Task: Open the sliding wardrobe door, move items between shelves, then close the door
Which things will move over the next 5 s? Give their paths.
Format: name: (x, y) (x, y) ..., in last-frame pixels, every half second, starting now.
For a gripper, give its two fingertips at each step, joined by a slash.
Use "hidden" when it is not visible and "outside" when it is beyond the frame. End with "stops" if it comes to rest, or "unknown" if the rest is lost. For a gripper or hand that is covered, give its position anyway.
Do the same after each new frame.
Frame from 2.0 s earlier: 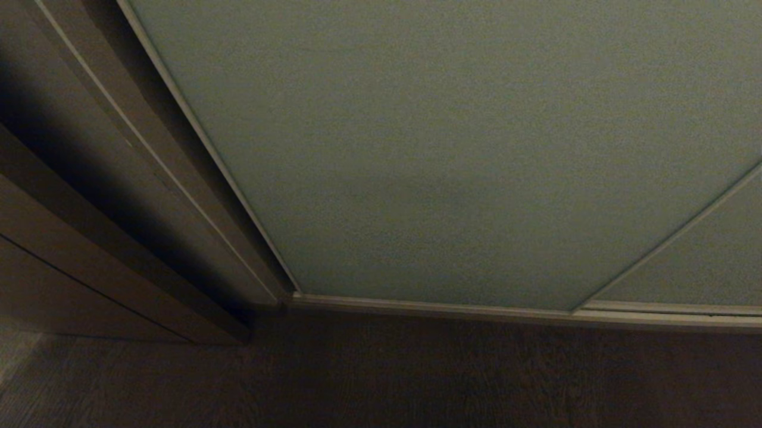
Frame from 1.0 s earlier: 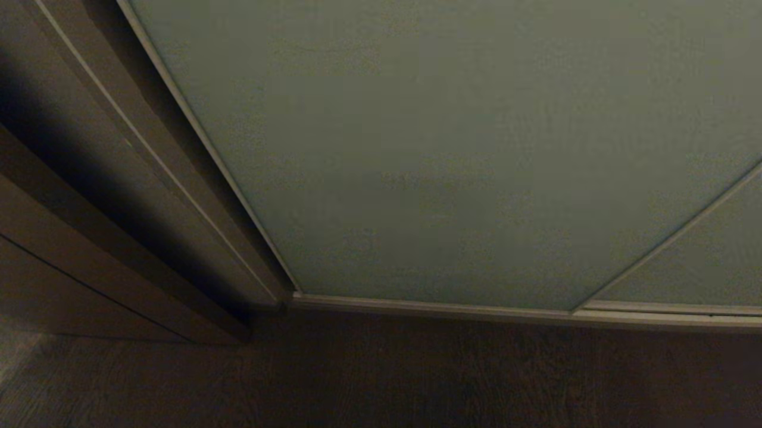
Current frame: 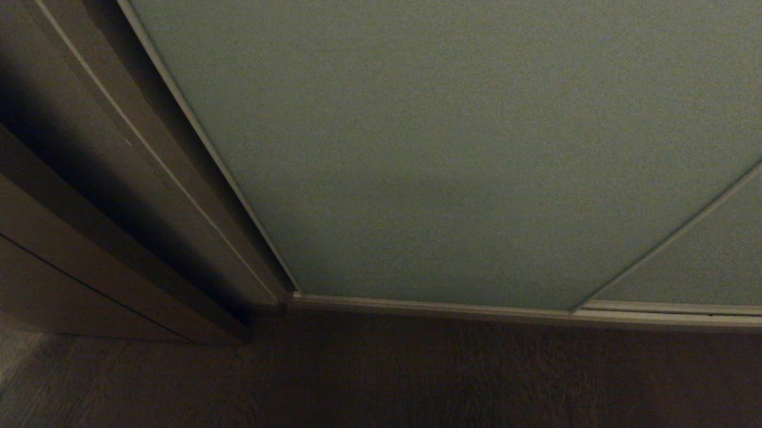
pale green sliding wardrobe door: (467, 133) (467, 133) (467, 133) (467, 133) (467, 133) (467, 133) (467, 133) (467, 133) (478, 135) (490, 136) (504, 139)

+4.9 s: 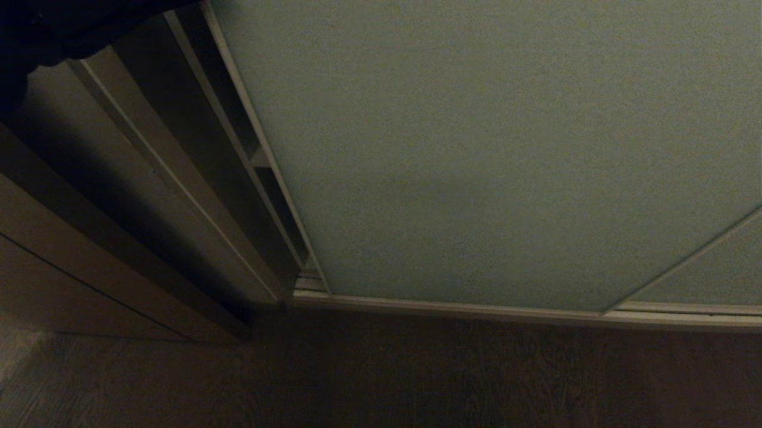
pale green sliding wardrobe door: (500, 138) (533, 145) (568, 153) (602, 161) (632, 172) (661, 185) (679, 210) (683, 230) (687, 244) (689, 252) (692, 260)
robot's left gripper: outside outside (370, 23)/(371, 23) (451, 64)/(452, 64) (426, 39)/(427, 39) (284, 40)/(286, 40) (77, 174)/(79, 174) (19, 385)/(21, 385) outside outside outside

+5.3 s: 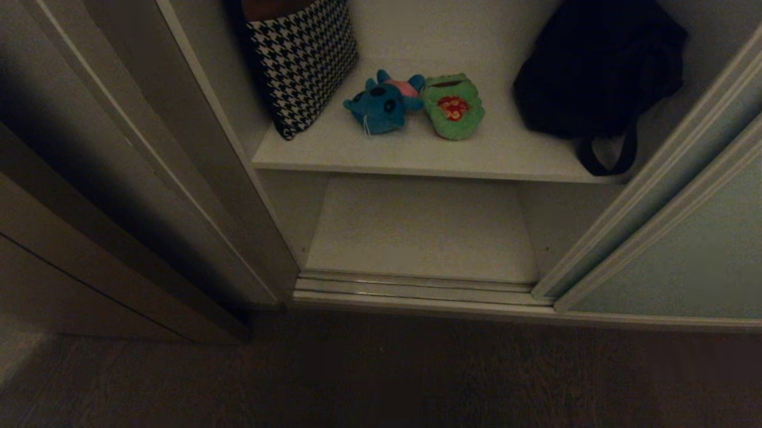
pale green sliding wardrobe door: (693, 264) (693, 264) (693, 264) (693, 264) (694, 267) (696, 280) (698, 308) (699, 315) stops
blue plush toy with pink shirt: (385, 101) (385, 101) (385, 101) (385, 101) (385, 103) (386, 114) (387, 130) (387, 134) (386, 131) (383, 125) (380, 119)
robot's left gripper: outside (126, 62)/(127, 62) (306, 102)/(306, 102) (342, 153)/(352, 153) (333, 138)/(367, 135) (336, 129)/(378, 125) (334, 129)/(380, 125) (341, 130)/(386, 130) (351, 141)/(393, 142) (357, 143)/(384, 144) (364, 135)/(374, 135)

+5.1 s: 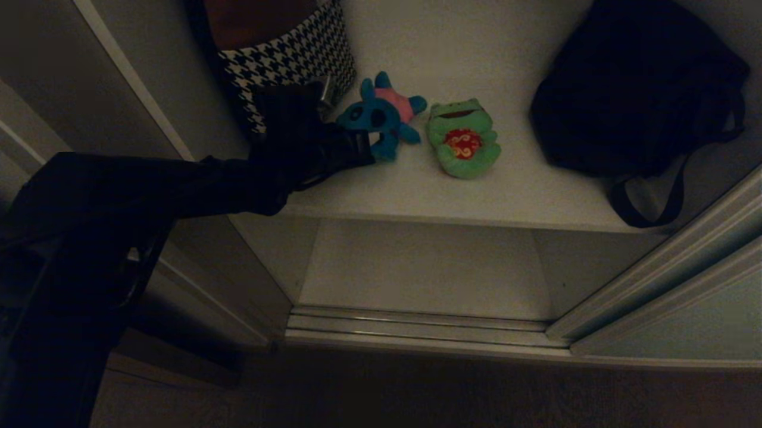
pale green sliding wardrobe door: (699, 315) (699, 315) (699, 315) (699, 315) (699, 315) (699, 315) (699, 315) (699, 315) (697, 301) (695, 278) (694, 272)
blue plush toy with pink shirt: (380, 118) (370, 103) (351, 99) (313, 136) (278, 249) (286, 332) (327, 348) (350, 324) (354, 315) (359, 308) (368, 272)
robot's left gripper: (364, 133)/(373, 133) (353, 120)/(363, 119) (334, 112)/(346, 111) (283, 135)/(297, 133) (240, 272)/(255, 274) (256, 345)/(270, 349) (301, 357)/(314, 359) (325, 334)/(338, 335) (329, 323)/(342, 324) (336, 322)/(348, 323) (349, 291)/(361, 290)

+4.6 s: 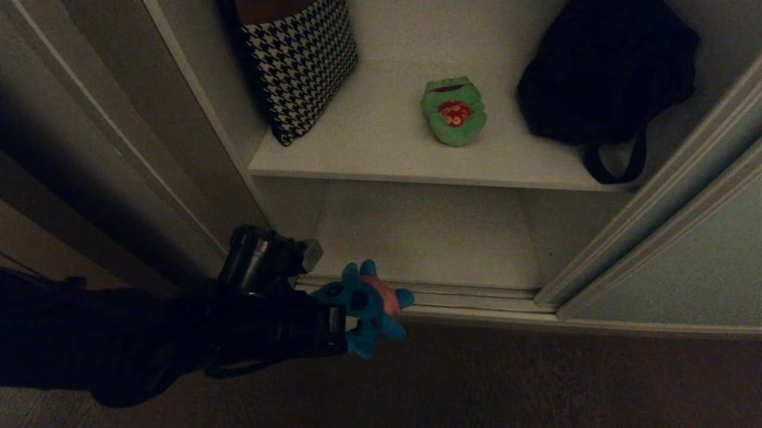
pale green sliding wardrobe door: (694, 272) (694, 272) (694, 272) (694, 272) (694, 272) (694, 272) (694, 272) (695, 285) (697, 297) stops
blue plush toy with pink shirt: (360, 307) (370, 263) (382, 245) (380, 231) (373, 227) (367, 229) (364, 231) (364, 233) (366, 234) (359, 256) (357, 258)
robot's left gripper: (338, 318)/(351, 319) (355, 277)/(366, 276) (377, 246)/(386, 245) (370, 240)/(378, 240) (361, 238)/(369, 239) (354, 240)/(362, 241) (352, 241)/(360, 242) (352, 244)/(360, 245) (352, 244)/(360, 245) (347, 246)/(369, 250) (342, 240)/(372, 244)

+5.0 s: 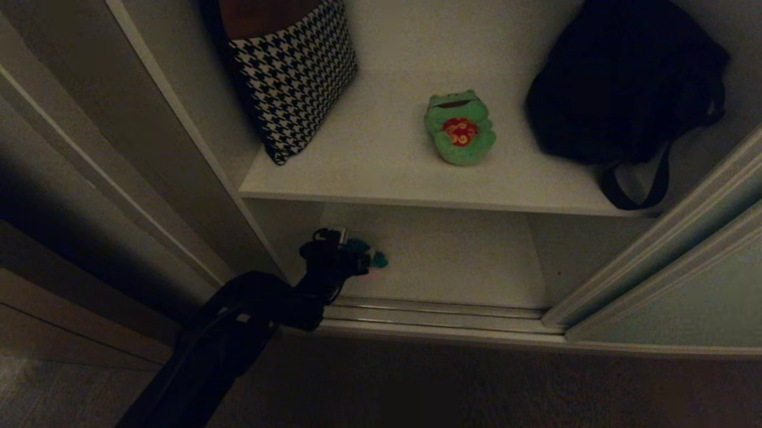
blue plush toy with pink shirt: (357, 258) (348, 295) stops
robot's left gripper: (342, 240)/(372, 244) (331, 219)/(366, 222) (329, 244)/(365, 247) (324, 248)/(363, 251) (322, 259)/(346, 261) (301, 277)/(302, 277) (260, 325)/(261, 325) (245, 325)/(246, 325) (318, 160)/(319, 160) (424, 140)/(425, 140) (441, 157)/(442, 157)

